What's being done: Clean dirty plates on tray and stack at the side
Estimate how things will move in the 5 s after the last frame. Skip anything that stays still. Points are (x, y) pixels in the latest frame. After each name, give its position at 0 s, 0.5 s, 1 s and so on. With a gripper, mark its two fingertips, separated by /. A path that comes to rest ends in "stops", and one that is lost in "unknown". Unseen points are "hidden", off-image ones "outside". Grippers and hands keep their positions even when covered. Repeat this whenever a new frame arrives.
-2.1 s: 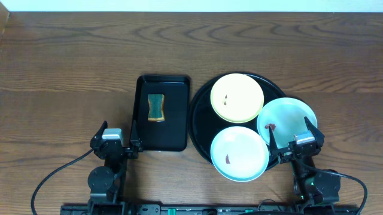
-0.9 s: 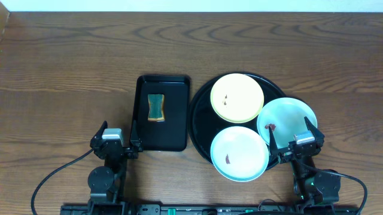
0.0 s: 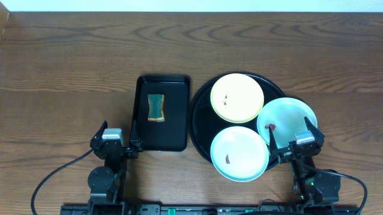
robot's left gripper: (106, 123)/(133, 122) (106, 123)/(133, 122) (106, 123)/(133, 122) (106, 123)/(133, 122) (108, 123)/(134, 122) (111, 120)/(138, 121) (114, 114)/(146, 112) (119, 104)/(145, 99) (120, 96)/(140, 92) stops
robot's right gripper: (270, 127)/(303, 118) (270, 127)/(303, 118) (270, 127)/(303, 118) (266, 128)/(298, 119) (280, 121)/(314, 115) (274, 92)/(308, 92) (265, 87)/(294, 89) (264, 91)/(278, 92) (260, 98)/(269, 98) (260, 96)/(266, 96) (261, 96)/(267, 96)

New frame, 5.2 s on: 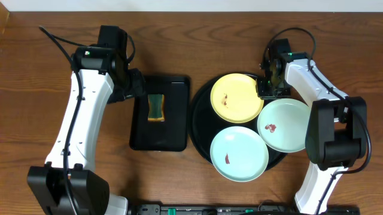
robot's left gripper: (120, 95)/(139, 91) (120, 95)/(139, 91) (127, 97)/(143, 94) (141, 97)/(161, 95) (143, 104)/(162, 102) (144, 104)/(163, 102) (146, 105)/(165, 103) (146, 102)/(165, 101) (146, 107)/(163, 106) (150, 113)/(158, 113) (150, 107)/(163, 106)

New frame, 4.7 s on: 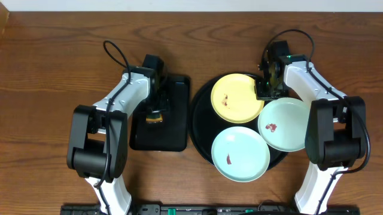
green and yellow sponge: (154, 109) (156, 108) (157, 109) (158, 109) (156, 108) (155, 103) (158, 101) (160, 95) (162, 87) (194, 87) (226, 87)
robot's left gripper: (144, 113)/(164, 112) (151, 107)/(164, 106) (156, 107)/(158, 107) (157, 107)/(162, 106) (153, 104)/(155, 104) (152, 100)/(154, 100) (160, 93)/(161, 93) (159, 91)/(160, 91) (162, 82)/(163, 82) (208, 76)/(210, 76) (225, 83)/(226, 84)

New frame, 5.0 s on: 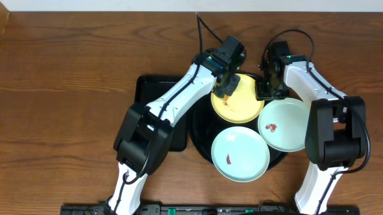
green and yellow sponge: (226, 87) (227, 88) (226, 90) (225, 91) (224, 93) (225, 96) (227, 99) (233, 102) (241, 105) (204, 101) (157, 96)
robot's left gripper: (225, 83)/(226, 84) (224, 81)/(226, 82) (223, 87)/(224, 87) (223, 87)/(224, 88) (222, 91)/(223, 92) (224, 96)/(225, 96) (227, 100)/(229, 101) (232, 101)/(233, 101) (247, 106)/(248, 106) (217, 72)/(218, 72) (156, 92)/(157, 92)
robot's right gripper: (257, 97)/(269, 97) (257, 97)/(268, 97) (261, 97)/(262, 97) stops

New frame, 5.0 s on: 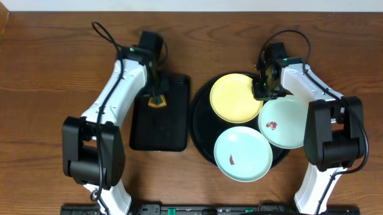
yellow plate: (236, 98) (236, 98) (236, 98) (238, 93) (245, 80) (243, 77) (240, 77) (236, 77) (233, 81) (259, 76) (315, 75)
green and yellow sponge: (157, 96) (157, 107) stops
robot's left gripper: (156, 92)/(157, 92) (150, 105)/(162, 103) (145, 105)/(167, 103) stops
robot's right gripper: (258, 96)/(262, 96) (258, 96)/(262, 96) (260, 94)/(260, 94) (260, 93)/(260, 93) (270, 72)/(270, 72) (262, 75)/(262, 75) (247, 70)/(247, 70) (246, 69)/(246, 69) (242, 72)/(242, 72) (275, 67)/(275, 67) (372, 86)/(372, 86)

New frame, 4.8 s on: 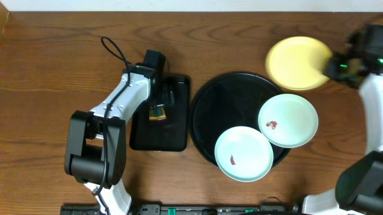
yellow plate: (299, 63) (339, 93) (336, 92) stops
light blue plate: (244, 154) (244, 154) (244, 154) (244, 154) (244, 154) (244, 154) (244, 154) (242, 152) (238, 149) (234, 133) (229, 111)
robot's right gripper: (335, 70)/(335, 70) (366, 106)/(366, 106) (359, 93)/(370, 103) (293, 74)/(308, 77) (259, 119)/(272, 118) (264, 150)/(274, 149) (270, 149)/(277, 150) (269, 152)/(274, 153) (267, 154)/(267, 154) (260, 124)/(260, 124) (257, 105)/(257, 105)

